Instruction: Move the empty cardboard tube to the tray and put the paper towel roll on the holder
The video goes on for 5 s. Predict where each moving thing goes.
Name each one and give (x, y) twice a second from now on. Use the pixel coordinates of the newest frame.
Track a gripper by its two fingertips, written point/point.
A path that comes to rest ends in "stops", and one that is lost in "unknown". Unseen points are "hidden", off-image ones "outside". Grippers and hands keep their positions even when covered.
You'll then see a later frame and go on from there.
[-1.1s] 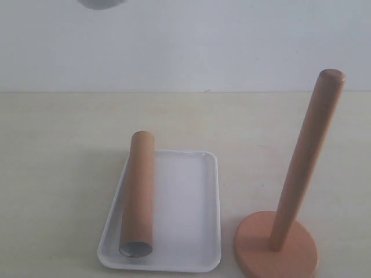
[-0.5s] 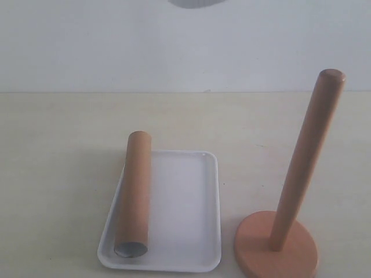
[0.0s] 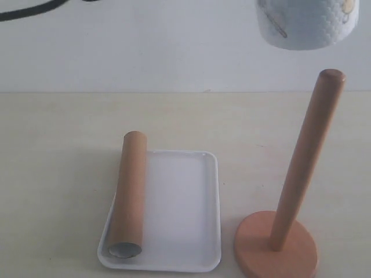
printed white paper towel roll: (308, 9) (332, 35) (322, 71) (309, 113) (297, 165) (293, 163) (290, 163) (283, 163) (276, 160) (279, 164) (279, 164)
wooden paper towel holder: (293, 185) (293, 185) (290, 186) (280, 186) (279, 181) (279, 178) (279, 177) (277, 176) (271, 173) (275, 176) (275, 176)
brown cardboard tube: (130, 194) (140, 194) (133, 194) (132, 194) (134, 194) (136, 194) (135, 194) stops
robot's left gripper: outside outside (333, 5)/outside (310, 92)/(355, 129) (291, 136)/(327, 174) (287, 136)/(322, 175) (284, 134)/(325, 177) (276, 116)/(326, 164) (229, 96)/(285, 135) (263, 96)/(327, 146) (252, 109)/(316, 178)

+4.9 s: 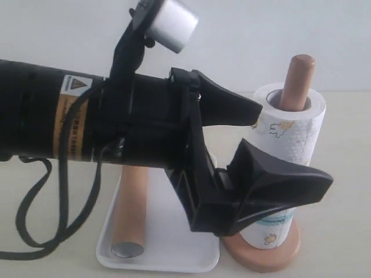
robot's left gripper: (260, 112)/(325, 182) (216, 111)/(259, 163) (176, 160)/(178, 166) (154, 195)/(154, 202) (154, 195)/(154, 202) outside outside outside outside outside outside

